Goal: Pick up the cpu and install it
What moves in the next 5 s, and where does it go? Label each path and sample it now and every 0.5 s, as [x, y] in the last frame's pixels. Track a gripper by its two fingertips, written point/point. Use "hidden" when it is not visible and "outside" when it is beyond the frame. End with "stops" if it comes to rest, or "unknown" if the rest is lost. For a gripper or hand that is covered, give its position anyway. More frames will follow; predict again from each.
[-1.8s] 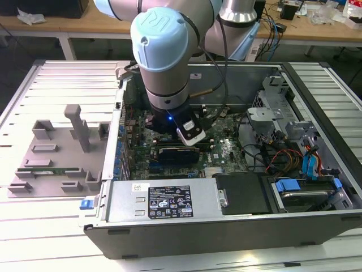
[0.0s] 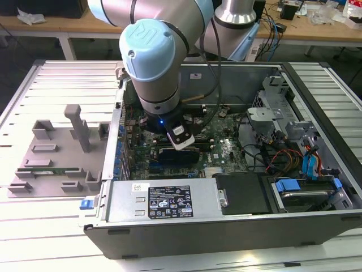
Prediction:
gripper: [171, 137]/[171, 137] [171, 138]/[171, 138] [171, 136]/[171, 136] [171, 132]/[171, 132] [173, 132]/[173, 132] [177, 130]/[176, 130] [177, 127]/[177, 127] [185, 126]/[185, 126] stops

